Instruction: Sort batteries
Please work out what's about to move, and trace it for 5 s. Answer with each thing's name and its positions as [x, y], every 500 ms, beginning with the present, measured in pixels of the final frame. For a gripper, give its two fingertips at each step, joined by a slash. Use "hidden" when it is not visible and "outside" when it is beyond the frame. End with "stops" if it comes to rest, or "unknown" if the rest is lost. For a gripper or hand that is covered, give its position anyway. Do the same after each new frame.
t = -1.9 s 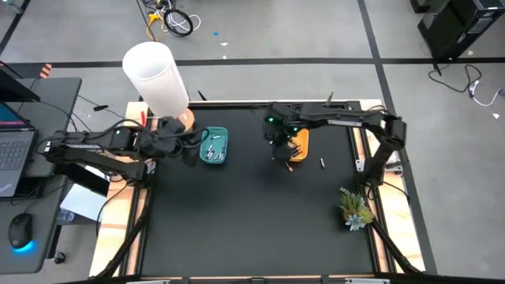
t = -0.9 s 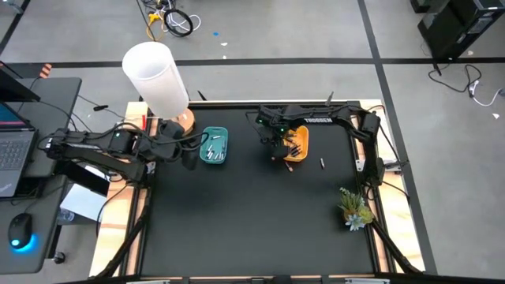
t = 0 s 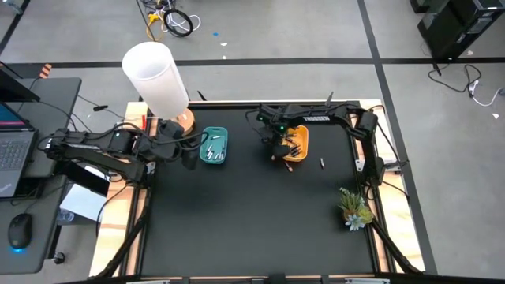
right gripper: [277, 151]/[279, 155] [267, 144]/[270, 148] [239, 141]/[242, 146] [224, 142]/[227, 149] [245, 146]/[249, 154] [270, 151]/[275, 159] [271, 151]/[276, 159] [272, 151]/[278, 158] [274, 152]/[279, 158] [277, 153]/[282, 160] [279, 155]/[284, 161]

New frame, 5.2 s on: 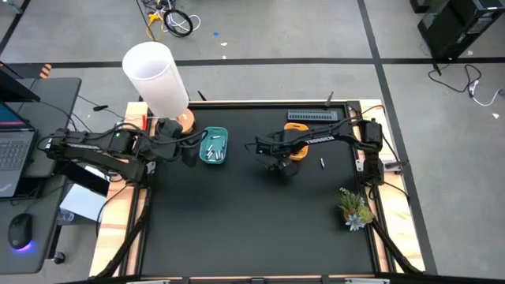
silver battery: [322, 163] [322, 163] [322, 163] [322, 163] [322, 163] [322, 163] hidden hidden hidden hidden [266, 159]
right gripper: [280, 155]/[285, 162] [279, 156]/[283, 161] [278, 156]/[280, 160] [285, 151]/[288, 156] [292, 147]/[296, 152] [301, 146]/[305, 153] [312, 153]/[316, 161] [319, 158]/[322, 166] [318, 161]/[320, 166] [308, 164]/[309, 168] [275, 159]/[274, 163]

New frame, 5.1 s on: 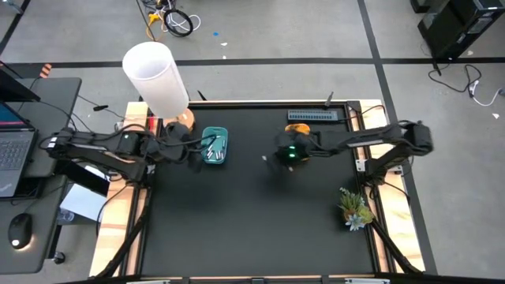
silver battery: [266, 159] hidden [213, 153] stops
right gripper: [267, 158]/[266, 162] [229, 150]/[231, 156] [231, 147]/[235, 154] [265, 157]/[270, 164] [281, 165]/[286, 172] [283, 167]/[287, 172] [284, 168]/[288, 173] [277, 166]/[281, 170] [266, 161]/[271, 166] [258, 157]/[264, 163] [252, 152]/[258, 159]

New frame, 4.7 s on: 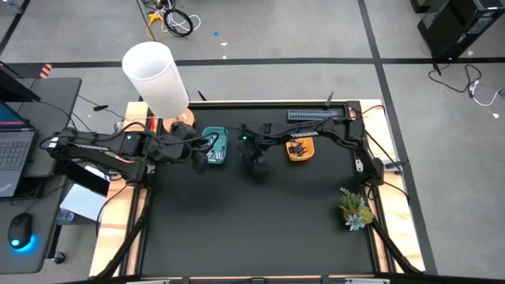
black and copper battery: hidden hidden [256, 153] [257, 154] [257, 155] hidden hidden hidden [296, 148] stops
left gripper: [200, 160]/[200, 155] [200, 160]/[200, 155] [200, 160]/[200, 155] [200, 160]/[200, 155] [200, 160]/[200, 155] [200, 160]/[200, 155] [200, 160]/[200, 155] [197, 157]/[197, 152] [196, 148]/[195, 144] [191, 147]/[189, 144] [184, 145]/[182, 142]
right gripper: [256, 156]/[261, 162] [250, 150]/[255, 156] [254, 149]/[259, 156] [257, 151]/[261, 157] [263, 152]/[267, 156] [277, 148]/[281, 153] [291, 145]/[295, 150] [296, 142]/[299, 148] [310, 130]/[310, 136] [329, 128]/[328, 131] [338, 127]/[337, 130]

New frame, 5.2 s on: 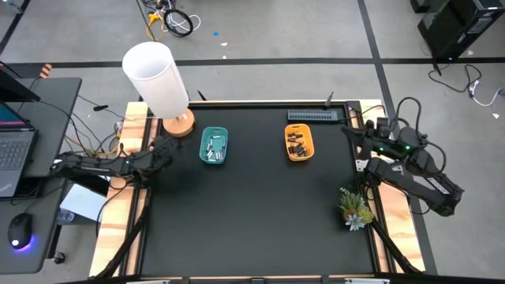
left gripper: [181, 144]/[179, 141] [196, 151]/[195, 148] stops
right gripper: [342, 126]/[341, 129] [325, 130]/[324, 133] stops

